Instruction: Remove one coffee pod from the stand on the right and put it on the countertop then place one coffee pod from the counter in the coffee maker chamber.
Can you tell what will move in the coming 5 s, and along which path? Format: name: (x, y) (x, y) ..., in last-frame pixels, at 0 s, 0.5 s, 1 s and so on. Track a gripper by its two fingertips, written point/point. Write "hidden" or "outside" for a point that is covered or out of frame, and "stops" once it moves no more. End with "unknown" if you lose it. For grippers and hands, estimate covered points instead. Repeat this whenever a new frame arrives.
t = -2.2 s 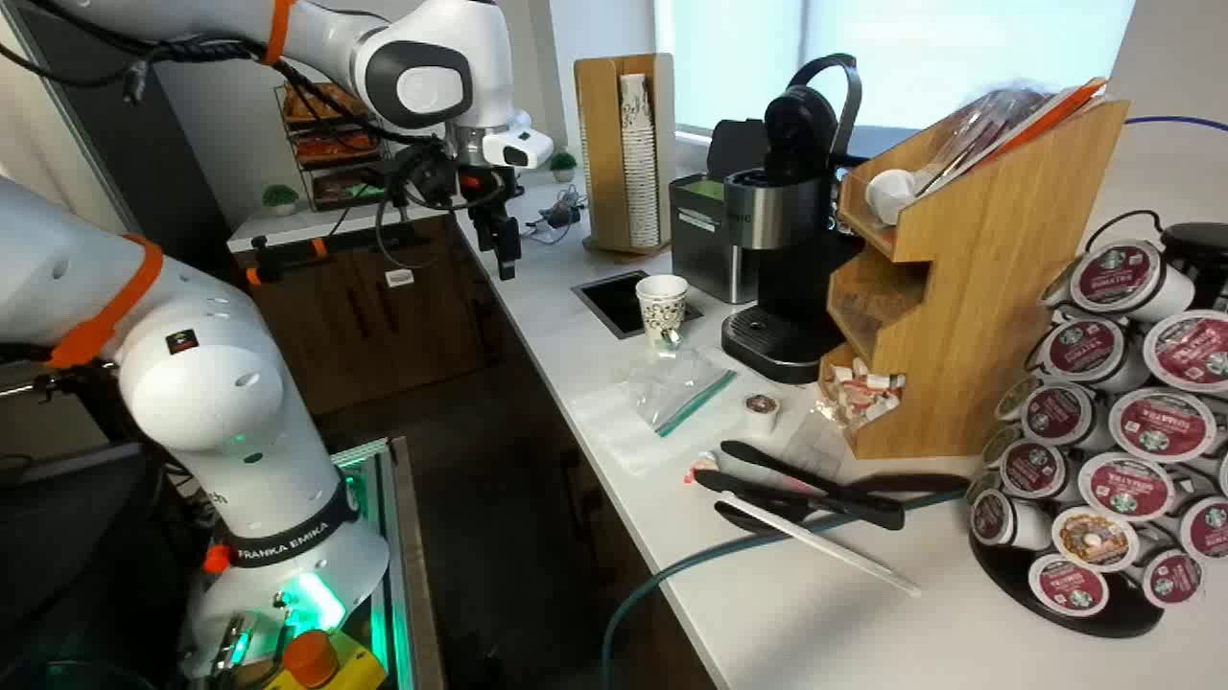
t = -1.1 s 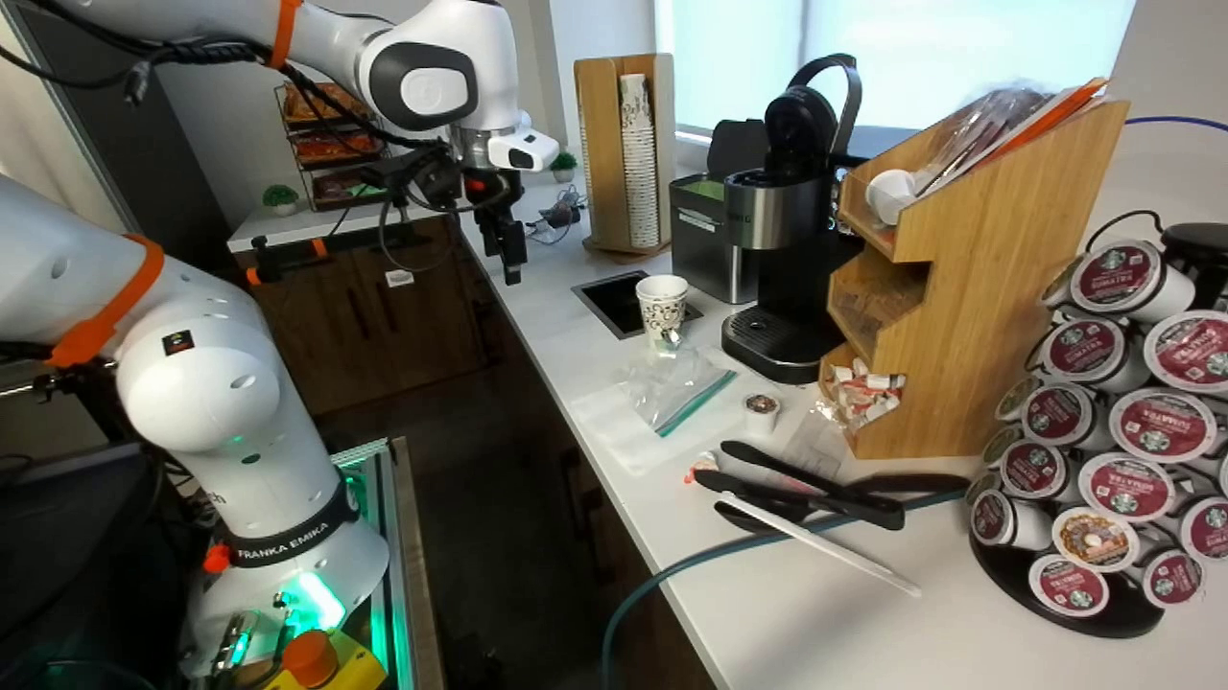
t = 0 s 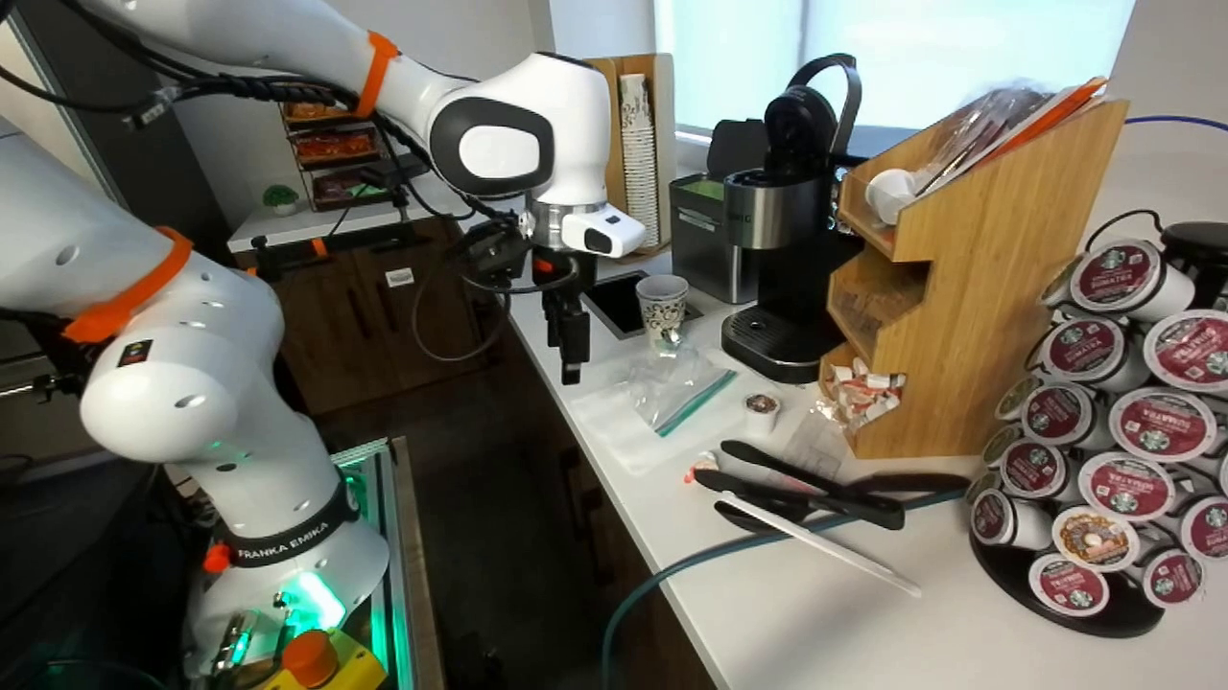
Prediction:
gripper: (569, 383)/(555, 349) (671, 410)/(623, 378) (690, 395)/(639, 367) (763, 321)/(701, 316) (807, 316)/(751, 302) (853, 383)/(803, 340) (896, 383)/(861, 321) (1106, 299)/(1037, 224) (1157, 267)/(1072, 202) (1107, 228)/(1030, 184) (1107, 272)/(1031, 225)

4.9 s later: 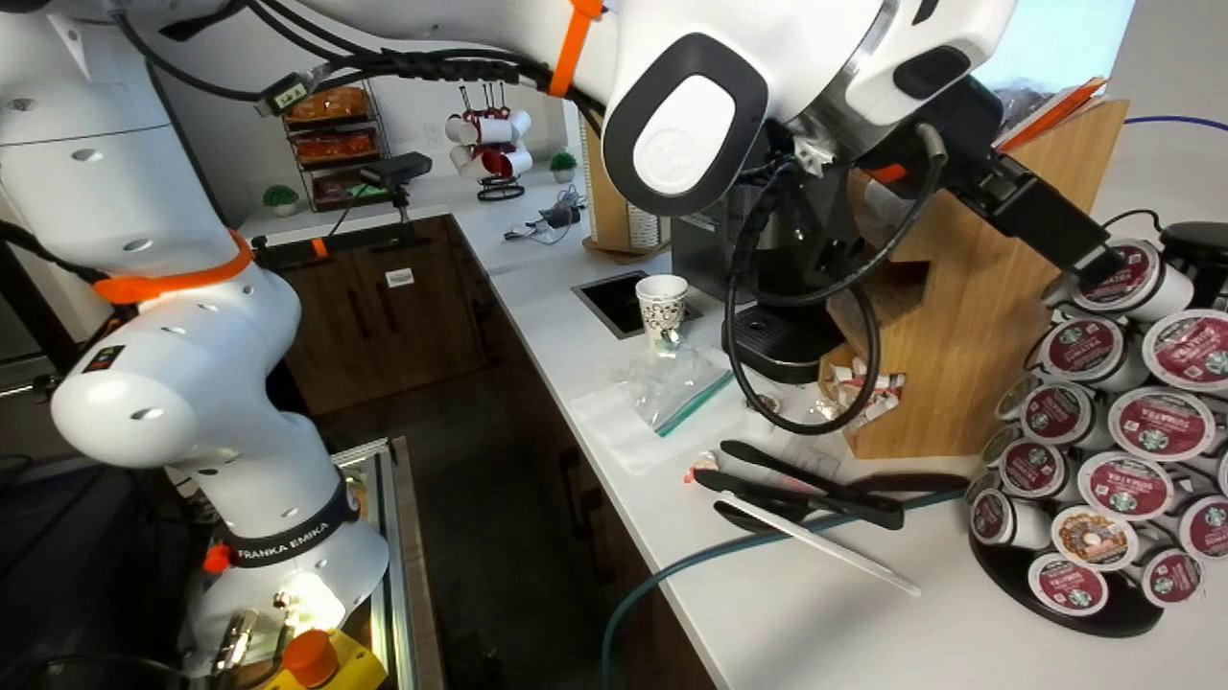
white coffee pod with maroon lid: (1130, 282) (1130, 282) (1130, 282) (1130, 282) (1130, 282) (1130, 282) (1130, 282) (1129, 282) (1125, 283) (1120, 282) (1116, 261)
gripper: (1107, 271)/(1031, 224) (1096, 261)/(1019, 220) (1115, 250)/(1028, 213) (1142, 296)/(1048, 249) (1168, 302)/(1069, 253) (1181, 289)/(1102, 253) (1178, 305)/(1092, 262) (1175, 301)/(1090, 259) (1158, 291)/(1100, 262) (1149, 292)/(1092, 264) (1156, 300)/(1100, 267)

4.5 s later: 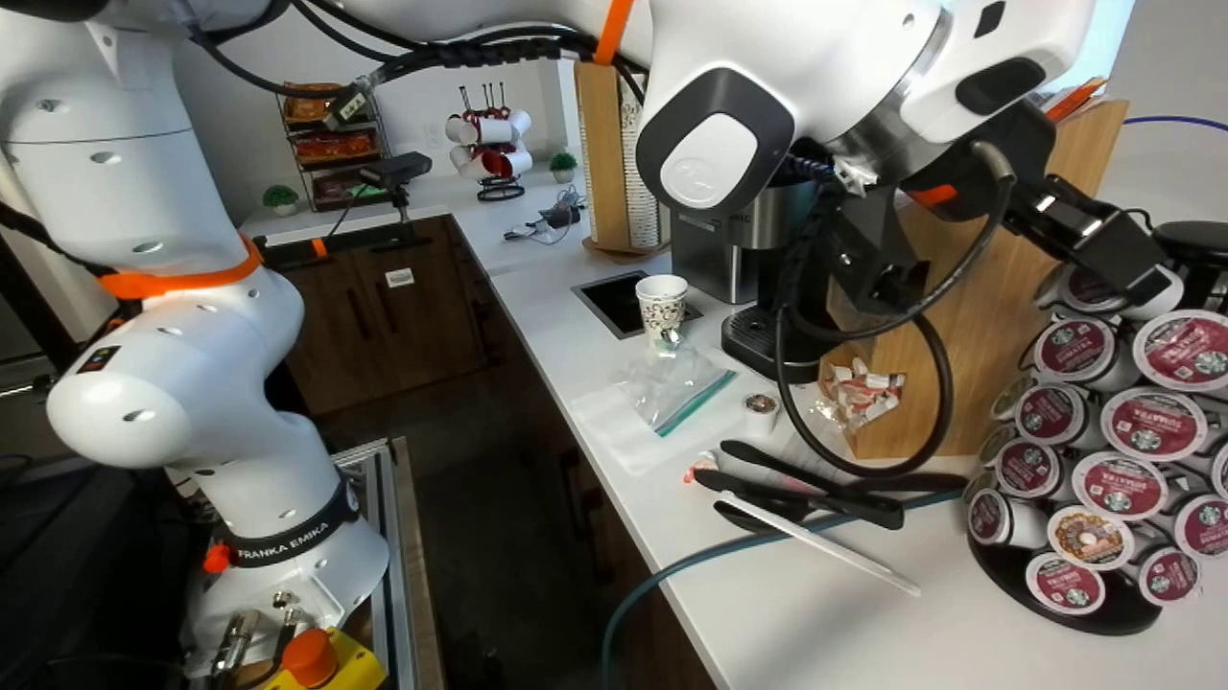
white coffee pod with maroon lid: (1121, 284) (1116, 262) (1111, 241) (1096, 222) (927, 243) (779, 292) (721, 312) (669, 330) (659, 361) (650, 383) (639, 399)
gripper: (1150, 291)/(1093, 263) (1155, 300)/(1099, 268) (1129, 294)/(1079, 258) (1122, 227)/(1075, 187) (947, 259)/(912, 219) (787, 314)/(762, 280) (776, 314)/(749, 282) (683, 341)/(657, 321) (672, 387)/(646, 367) (666, 390)/(640, 370) (654, 411)/(631, 391)

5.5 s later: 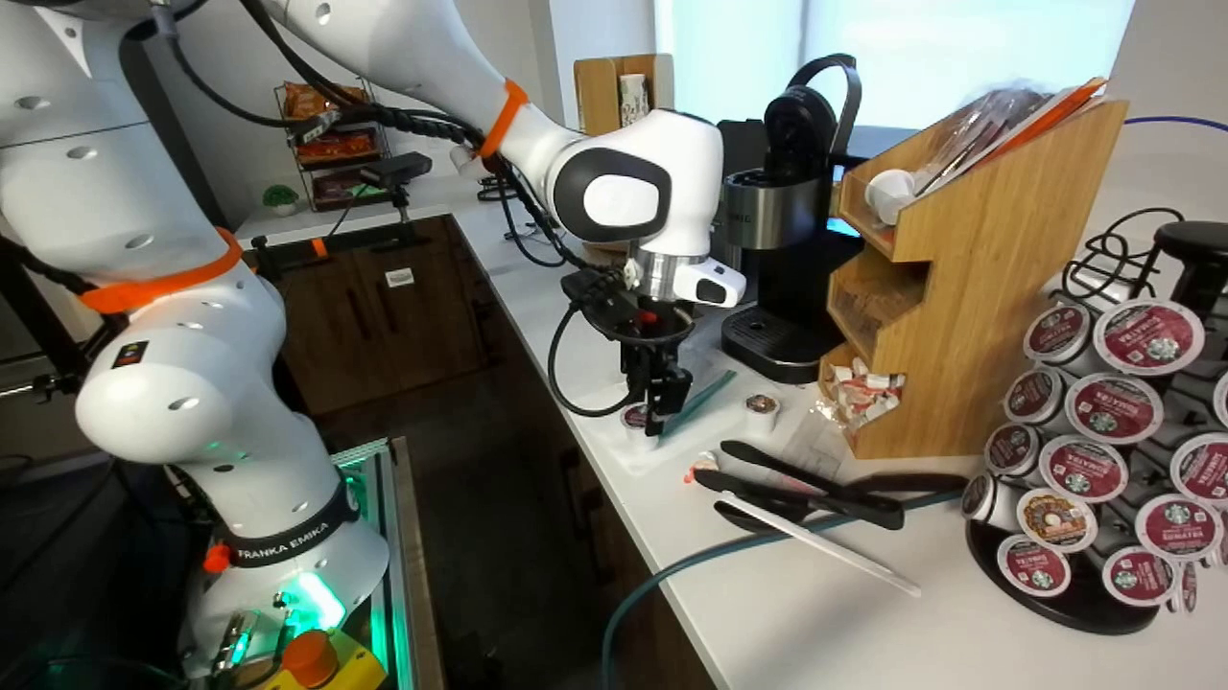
white coffee pod with maroon lid: (639, 424) (640, 442) (650, 460) stops
gripper: (653, 435)/(636, 415) (650, 450)/(635, 429) (656, 453)/(639, 428) (675, 444)/(650, 409) (723, 396)/(696, 359) (732, 390)/(711, 352) (748, 394)/(731, 356) (758, 392)/(738, 355) (768, 399)/(744, 363) (761, 418)/(738, 382) (764, 422)/(742, 385)

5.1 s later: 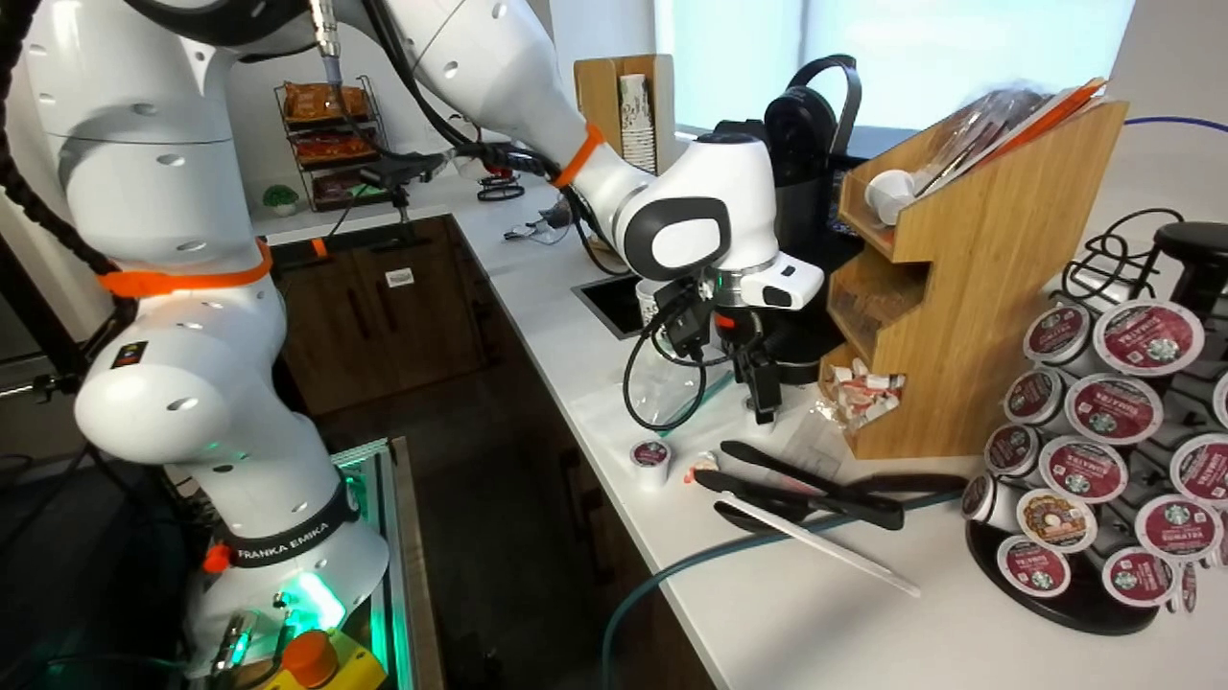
white coffee pod with brown lid: (762, 412) (762, 412) (766, 408) (757, 385) (741, 299) (725, 201) (740, 159) (735, 102) (739, 107) (733, 121) (761, 152)
gripper: (764, 422)/(743, 385) (770, 421)/(753, 392) (774, 418)/(761, 397) (768, 399)/(752, 376) (762, 301)/(733, 283) (747, 197)/(712, 189) (768, 134)/(731, 133) (757, 88)/(721, 90) (761, 95)/(727, 95) (752, 113)/(728, 108) (780, 146)/(760, 142)

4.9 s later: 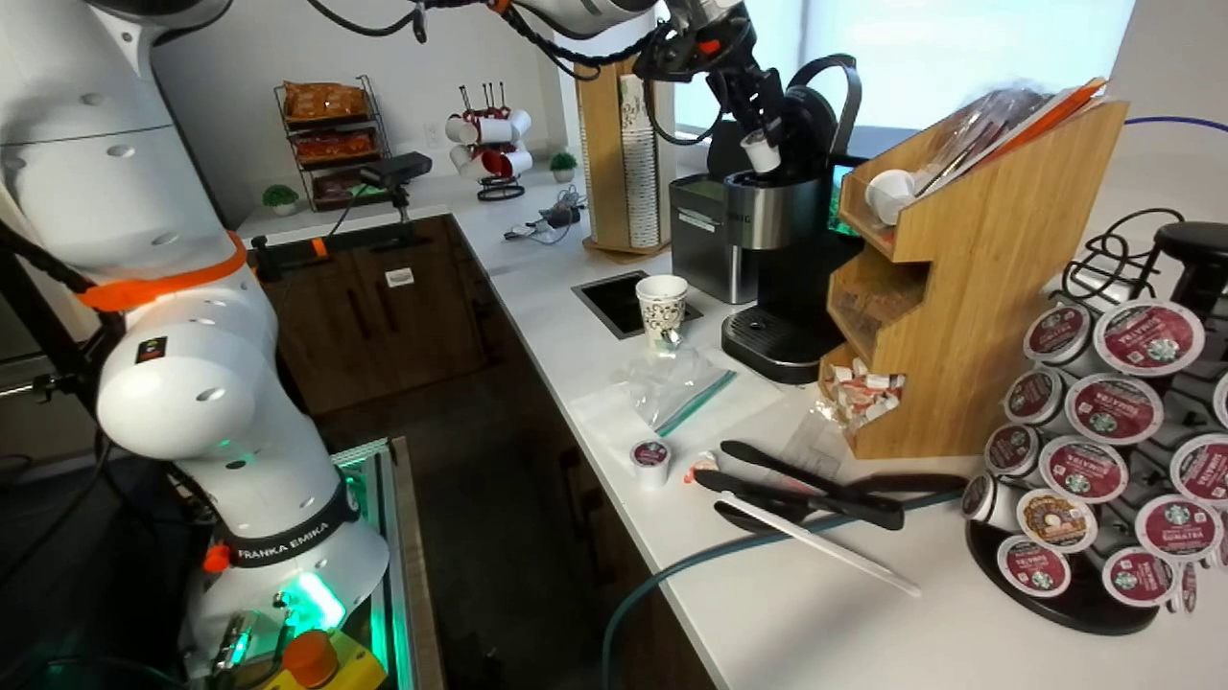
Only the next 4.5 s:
gripper: (778, 144)/(758, 140) (780, 148)/(759, 144) (772, 150)/(752, 147) (776, 148)/(756, 145) (783, 148)/(754, 145) (784, 130)/(748, 130) (774, 145)/(739, 145) (793, 136)/(744, 142) (785, 162)/(729, 171) (785, 164)/(727, 173)

